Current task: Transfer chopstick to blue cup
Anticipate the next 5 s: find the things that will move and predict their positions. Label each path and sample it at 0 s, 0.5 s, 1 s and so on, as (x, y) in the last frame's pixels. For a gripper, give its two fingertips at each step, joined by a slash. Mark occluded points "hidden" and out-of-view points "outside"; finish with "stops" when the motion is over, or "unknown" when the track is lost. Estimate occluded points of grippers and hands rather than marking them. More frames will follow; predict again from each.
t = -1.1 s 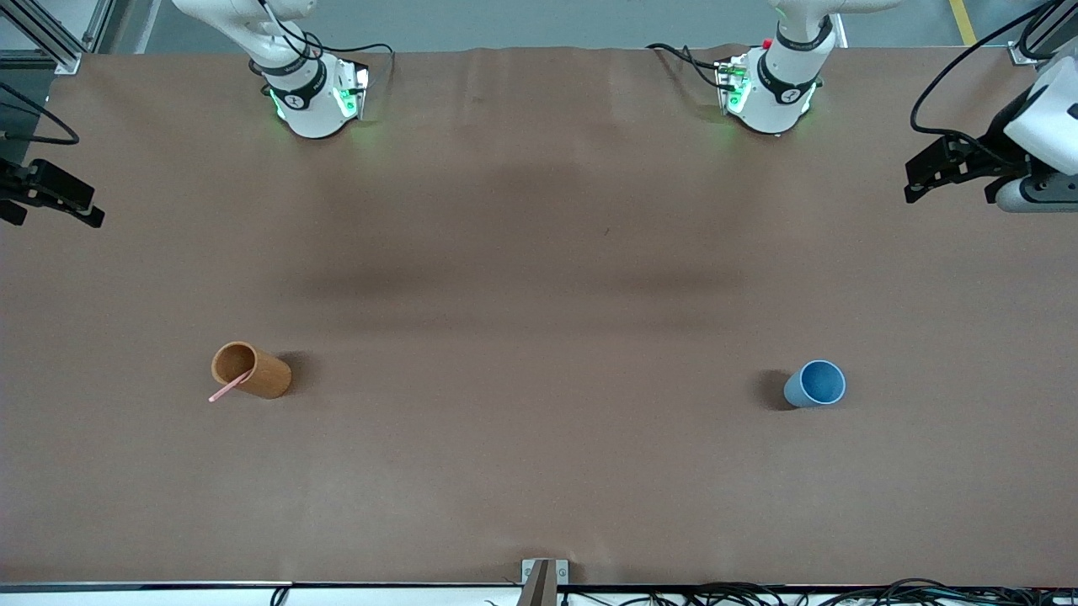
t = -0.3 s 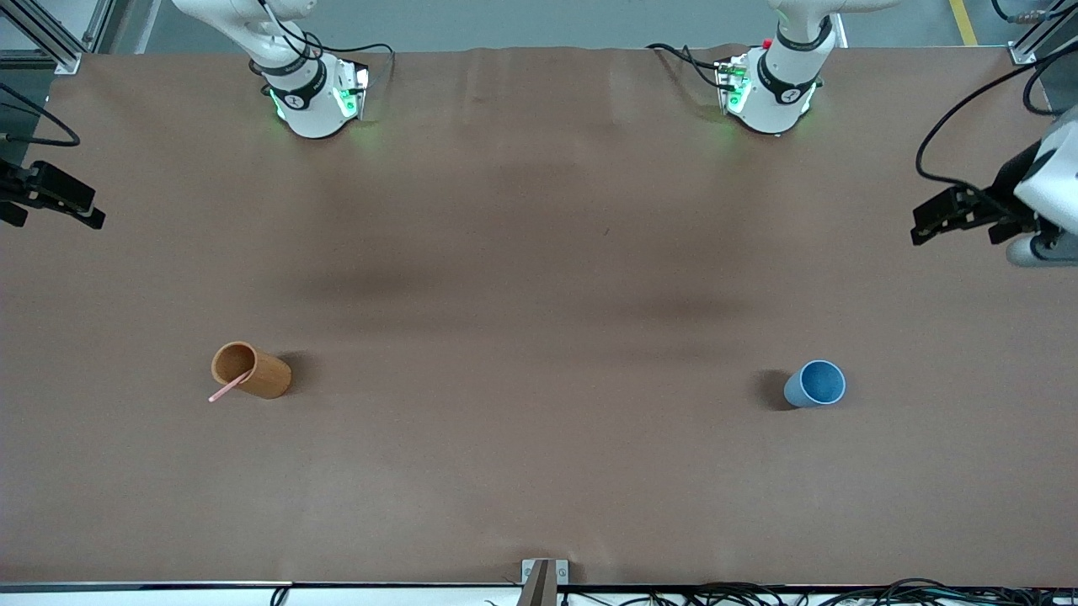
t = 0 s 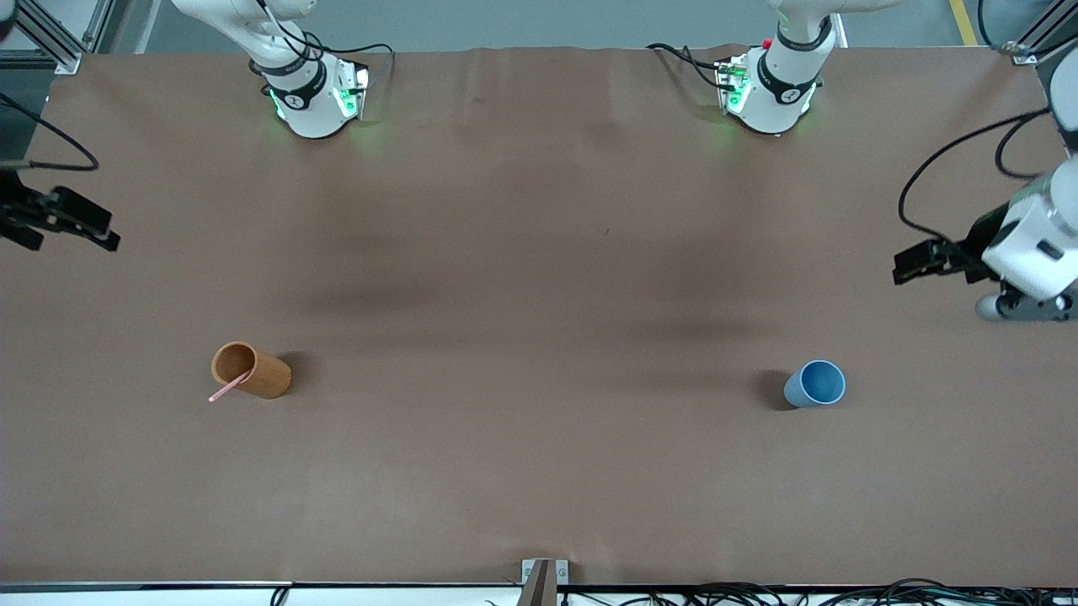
blue cup: (815, 384) (815, 384) (815, 384) (815, 384) (805, 382) (740, 364) (626, 323) (552, 303) hidden hidden hidden
pink chopstick: (237, 382) (237, 382) (237, 382) (237, 382) (237, 382) (237, 382) (226, 376) (178, 346) (210, 321) (320, 294) (431, 268)
robot's left gripper: (898, 279)/(964, 278) (870, 343)/(926, 339) (837, 381)/(881, 379) (825, 381)/(857, 382) (832, 385)/(835, 385) (766, 362)/(769, 363) (646, 321)/(649, 321) (561, 294)/(564, 294) (542, 286)/(545, 286) (529, 289)/(554, 288) (590, 292)/(645, 282)
robot's right gripper: (43, 244)/(114, 245) (113, 331)/(176, 330) (153, 380)/(207, 380) (181, 404)/(221, 403) (194, 404)/(220, 404) (207, 400)/(223, 400) (194, 402)/(200, 402) (115, 356)/(122, 355) (152, 333)/(160, 333) (285, 313)/(292, 313) (431, 273)/(437, 273)

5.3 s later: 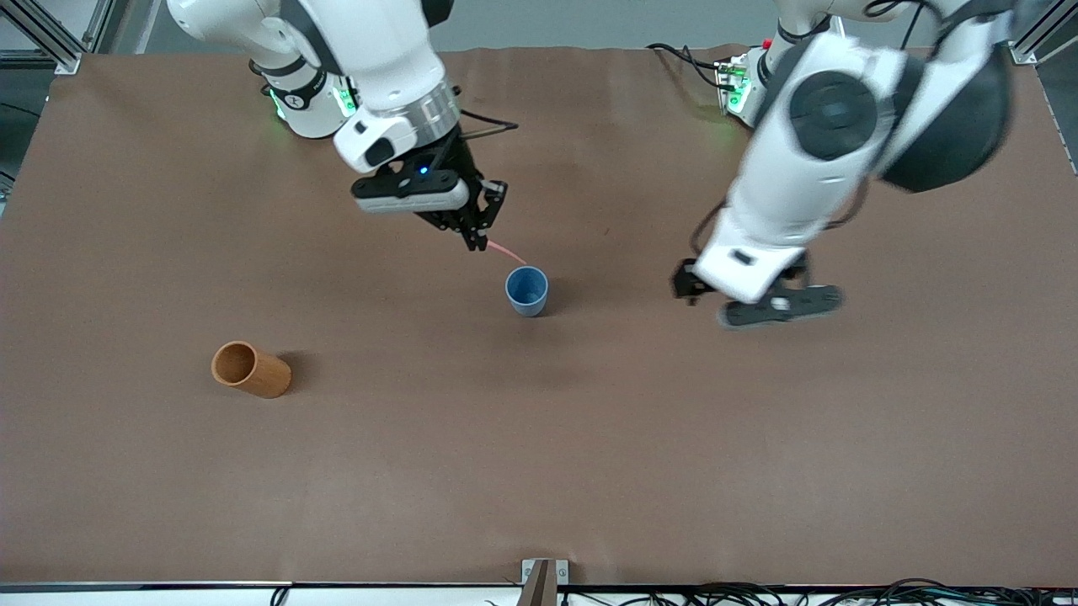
pink chopstick: (505, 251) (513, 259) (521, 267) (528, 284) (532, 303) stops
robot's left gripper: (693, 299)/(756, 288) (856, 259)/(932, 256) (898, 208)/(978, 212) (889, 167)/(966, 172) (892, 159)/(966, 162) (892, 166)/(966, 168) (893, 167)/(967, 169) (890, 176)/(964, 179) (889, 181)/(963, 185) stops
robot's right gripper: (475, 247)/(481, 247) (509, 249)/(514, 248) (511, 263)/(517, 264) (521, 271)/(527, 271) (503, 281)/(539, 283) (386, 303)/(448, 312) (221, 280)/(285, 290) (94, 242)/(155, 254) outside/(61, 205) outside/(67, 205) (23, 192)/(94, 203)

